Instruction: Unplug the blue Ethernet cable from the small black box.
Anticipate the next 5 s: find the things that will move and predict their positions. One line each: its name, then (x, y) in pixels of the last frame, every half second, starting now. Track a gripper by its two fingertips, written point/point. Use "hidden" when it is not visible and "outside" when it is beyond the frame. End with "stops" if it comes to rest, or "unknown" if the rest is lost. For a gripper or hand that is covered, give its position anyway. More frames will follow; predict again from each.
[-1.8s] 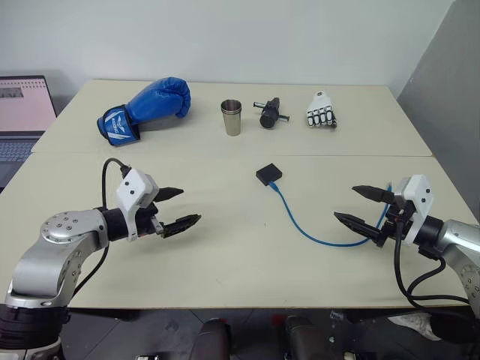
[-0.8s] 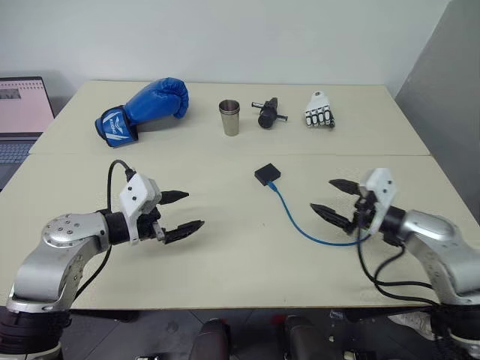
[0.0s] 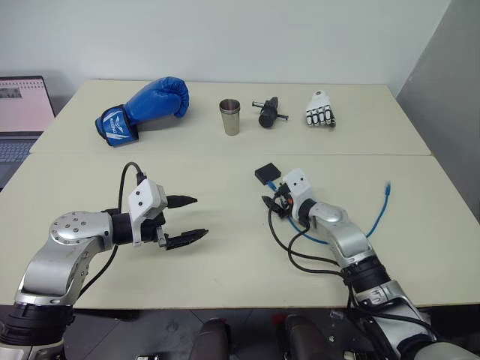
small black box: (269, 174) (265, 175) (237, 187) (222, 194) (221, 194) (224, 193) (226, 196) stops
blue Ethernet cable: (331, 244) (330, 244) (326, 232) (322, 226) (322, 224) (322, 226) (323, 229) stops
left gripper: (198, 200)/(209, 230) (197, 200)/(209, 230) (207, 192)/(214, 210) (217, 190)/(221, 200) (223, 192)/(226, 199) (226, 193)/(229, 199) stops
right gripper: (281, 184)/(262, 196) (275, 187)/(271, 191) (257, 191)/(257, 197) (246, 194)/(247, 201) (244, 194)/(245, 200) (251, 194)/(249, 209) (254, 196)/(250, 212) (253, 198)/(248, 212) (251, 198)/(246, 214) (250, 196)/(245, 210) (248, 194)/(243, 207)

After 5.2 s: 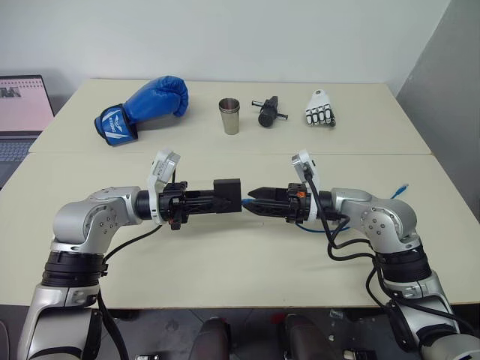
small black box: (227, 196) (228, 195) (229, 196) (229, 197) (229, 197) (229, 197) (225, 198) (208, 200) (221, 193) (213, 172) (172, 176)
blue Ethernet cable: (326, 231) (327, 231) (328, 229) (328, 230) (327, 232) (327, 234) (327, 237) (331, 248) (345, 228) stops
left gripper: (229, 194)/(231, 201) (230, 193)/(233, 200) (231, 195)/(233, 201) (231, 196)/(233, 202) (231, 196)/(233, 202) (231, 196)/(233, 202) (227, 196)/(229, 203) (209, 198)/(211, 205) (223, 192)/(225, 200) (215, 172)/(219, 178) (172, 175)/(179, 180)
right gripper: (247, 193)/(242, 205) (248, 198)/(242, 207) (247, 199)/(243, 207) (248, 200)/(244, 208) (248, 200)/(244, 210) (249, 201)/(244, 210) (253, 202)/(248, 208) (271, 202)/(266, 208) (303, 167)/(299, 170) (296, 156)/(281, 178) (264, 183)/(257, 215)

